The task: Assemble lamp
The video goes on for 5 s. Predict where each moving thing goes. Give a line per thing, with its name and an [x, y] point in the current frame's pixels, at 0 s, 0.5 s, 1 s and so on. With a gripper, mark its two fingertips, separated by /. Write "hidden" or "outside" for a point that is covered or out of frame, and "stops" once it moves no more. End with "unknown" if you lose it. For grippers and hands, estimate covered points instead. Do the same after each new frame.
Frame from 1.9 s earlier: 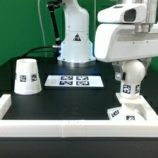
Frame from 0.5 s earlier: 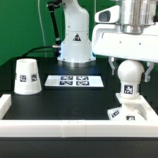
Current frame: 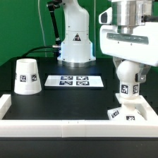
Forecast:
gripper: [123, 75]/[139, 81] [125, 75]/[138, 81] [122, 76]/[145, 81] [119, 78]/[149, 79] [118, 79]/[148, 77] [119, 79]/[145, 76] [122, 80]/[139, 76] [124, 80]/[138, 77] [122, 80]/[141, 77] [118, 78]/[143, 78] [117, 78]/[143, 79]

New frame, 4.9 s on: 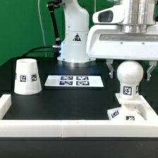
white lamp bulb: [130, 79] [130, 79] [130, 80] [131, 79] [130, 79] [126, 79] [123, 79] stops
white lamp base: [127, 112] [128, 112] [128, 112] [128, 111] [126, 111] [123, 111] [121, 111] stops
gripper: [117, 78]/[143, 79] [118, 77]/[143, 80] [122, 76]/[139, 81] [127, 76]/[138, 81] [133, 75]/[132, 81] [135, 73]/[138, 80] [131, 60]/[141, 64] [131, 62]/[141, 66] [121, 59]/[138, 62] [111, 58]/[130, 60] [105, 58]/[128, 59]

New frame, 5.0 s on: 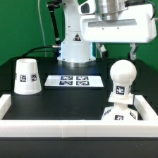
white lamp shade: [27, 77] [27, 77] [27, 77] [27, 77] [27, 77] [27, 77] [25, 77] [23, 77] stops
gripper: [105, 58]/[128, 59] [80, 57]/[103, 57] [63, 55]/[85, 54] [62, 55]/[84, 54] [41, 55]/[63, 54] [36, 62]/[57, 62] [29, 62]/[51, 62] [25, 61]/[47, 62] [23, 62]/[45, 62] stops

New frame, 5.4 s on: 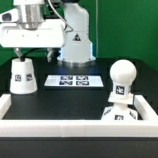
white lamp shade: [23, 77] [23, 77] [24, 76] [25, 75] [37, 70] [54, 63] [58, 57] [66, 52] [85, 43] [100, 38] [106, 39]
gripper: [24, 62]/[45, 62] [23, 65]/[44, 65] [30, 67]/[40, 68] [34, 67]/[36, 67] [44, 65]/[45, 65] [65, 54]/[66, 54] [68, 47]/[70, 47] [75, 42]/[77, 42] [99, 27]/[101, 27] [116, 24]/[118, 24] [120, 26]/[122, 26]

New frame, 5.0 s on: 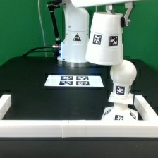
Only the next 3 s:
white lamp shade: [106, 39] [115, 42] [121, 46] [121, 57] [120, 70] [121, 83] [121, 83]
gripper: [120, 26]/[122, 26] [129, 26]/[131, 25] [136, 33]/[139, 33] [138, 49]/[140, 49] [134, 55]/[137, 55] [115, 53]/[140, 53] [115, 38]/[147, 37]

